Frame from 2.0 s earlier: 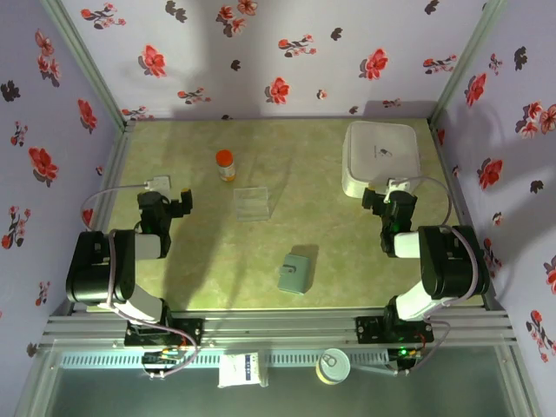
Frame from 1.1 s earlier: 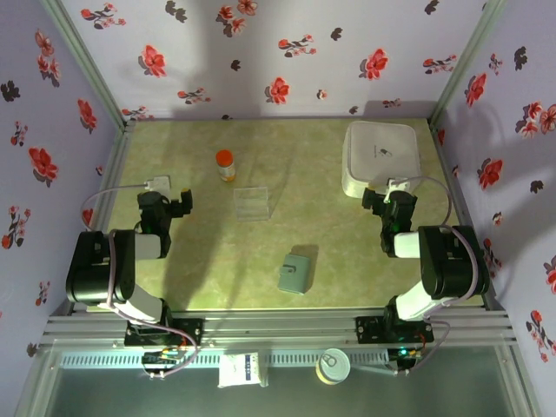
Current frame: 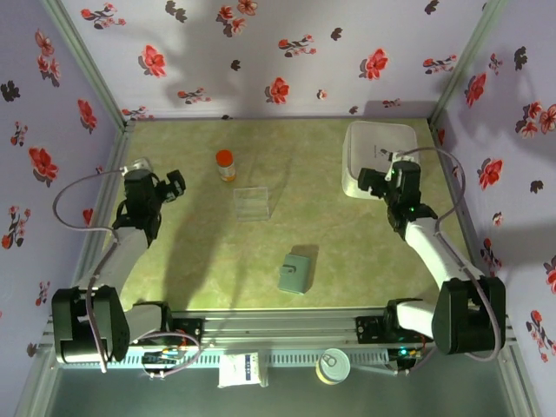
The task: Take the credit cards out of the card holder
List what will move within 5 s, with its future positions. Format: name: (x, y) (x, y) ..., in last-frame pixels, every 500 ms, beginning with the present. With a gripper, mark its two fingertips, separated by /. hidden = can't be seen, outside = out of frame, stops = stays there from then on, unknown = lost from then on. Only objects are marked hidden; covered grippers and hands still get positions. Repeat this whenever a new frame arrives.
clear plastic tray: (252, 204) (252, 204) (252, 204) (255, 203) (276, 200) (280, 200) stops
robot's left gripper: (145, 187)/(174, 175) (185, 203)/(212, 192) (219, 216)/(242, 208) (238, 205)/(259, 198) (259, 200)/(279, 193) (262, 199)/(283, 191) (235, 190)/(259, 182) (228, 197)/(252, 189) (217, 196)/(240, 186) (211, 202)/(235, 191) (211, 204)/(234, 193)
robot's right gripper: (367, 172)/(396, 178) (321, 205)/(342, 207) (299, 227)/(321, 230) (300, 229)/(323, 231) (303, 229)/(326, 231) (295, 241)/(319, 244) (283, 263)/(314, 267) (283, 266)/(309, 267) (285, 245)/(309, 245) (281, 249)/(309, 247) (280, 261)/(306, 259)

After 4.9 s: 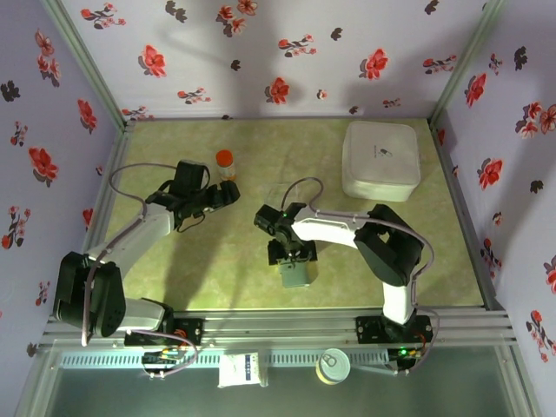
green card holder: (294, 268) (297, 262) (290, 245) (284, 250) (289, 258) (290, 258) (291, 258) (289, 257) (287, 255) (285, 253) (282, 249)
robot's left gripper: (211, 204)/(234, 193) (210, 204)/(233, 193) (204, 201)/(227, 189) (195, 203)/(218, 190) (194, 203)/(217, 191) (200, 212)/(222, 199) (204, 224)/(226, 211) (205, 223)/(227, 211) (207, 225)/(229, 215) (207, 227)/(229, 216) (210, 231)/(232, 220)
robot's right gripper: (280, 261)/(306, 259) (288, 248)/(308, 248) (272, 235)/(296, 231) (247, 250)/(270, 241) (258, 279)/(281, 266) (269, 260)/(297, 248) (277, 265)/(304, 249) (279, 265)/(303, 250) (280, 263)/(300, 253) (270, 250)/(291, 247) (268, 246)/(291, 245)

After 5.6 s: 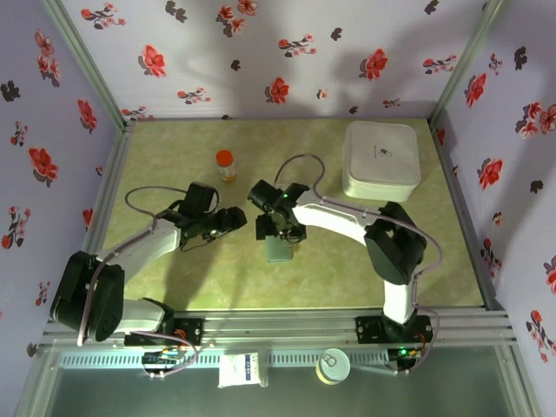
robot's left gripper: (226, 230)/(244, 221) (254, 230)/(258, 228) (254, 233)/(254, 233) (252, 232)/(252, 232) (257, 233)/(257, 233) (270, 240)/(270, 240) (270, 243)/(270, 243) (269, 244)/(269, 244) (267, 244)/(267, 244) stops
robot's right gripper: (266, 235)/(294, 234) (280, 234)/(297, 234) (276, 243)/(288, 242) (277, 244)/(286, 243) (280, 244)/(285, 244) (283, 243)/(283, 243) (283, 243)/(284, 243) (300, 242)/(300, 242) (296, 241)/(302, 241) (291, 242)/(299, 242) (293, 245)/(298, 246)

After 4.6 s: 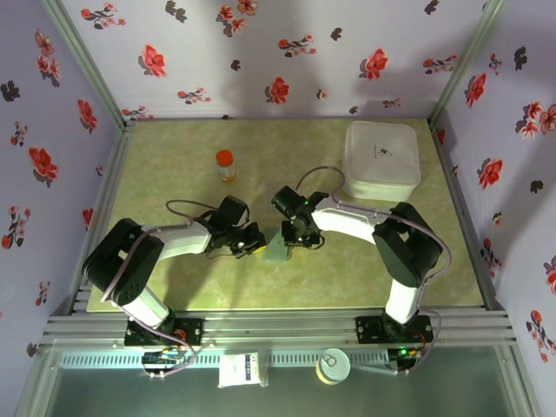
green card holder: (277, 243) (281, 242) (286, 242) (285, 240) (270, 239) (266, 241) (274, 241) stops
robot's left gripper: (266, 246)/(266, 246) (263, 248)/(265, 247) (255, 239)/(258, 237) (245, 233)/(248, 231) (240, 227)/(242, 226) (241, 233)/(242, 232) (252, 236)/(252, 236) (255, 239)/(255, 239) (252, 241)/(252, 241) (251, 244)/(251, 244) (250, 246)/(250, 246)
robot's right gripper: (292, 242)/(300, 243) (294, 246)/(297, 246) (302, 241)/(303, 241) (301, 236)/(302, 236) (285, 230)/(286, 230) (273, 231)/(274, 231) (299, 234)/(301, 234) (307, 239)/(309, 239) (304, 241)/(305, 241) (304, 243)/(305, 242) (304, 243)/(313, 241)

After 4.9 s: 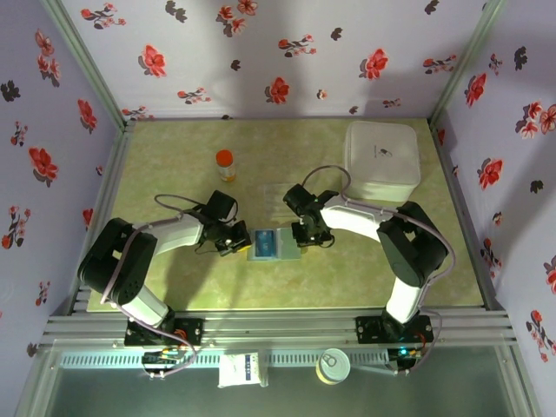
robot's left gripper: (250, 246)/(250, 246) (250, 246)/(250, 246) (250, 246)/(250, 246) (254, 247)/(254, 247) (256, 245)/(256, 245) (254, 242)/(256, 241) (258, 244)/(263, 242) stops
robot's right gripper: (304, 243)/(310, 242) (311, 243)/(325, 241) (314, 243)/(328, 242) (318, 241)/(333, 239) (306, 232)/(321, 232) (285, 233)/(297, 235) (281, 237)/(290, 238) (278, 237)/(285, 238) (275, 241)/(280, 242) stops

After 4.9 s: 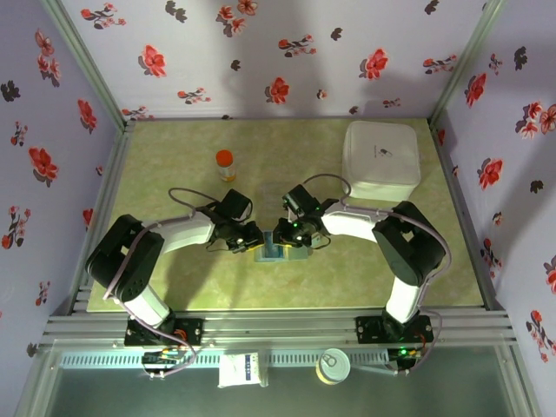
robot's right gripper: (276, 242)/(282, 243) (279, 241)/(286, 242) (284, 241)/(291, 242) (287, 242)/(294, 244) (284, 241)/(292, 243) (282, 243)/(288, 245) (277, 242)/(282, 244) (277, 242)/(279, 243) (281, 241)/(282, 241) (290, 240)/(291, 241) (288, 238)/(290, 239)

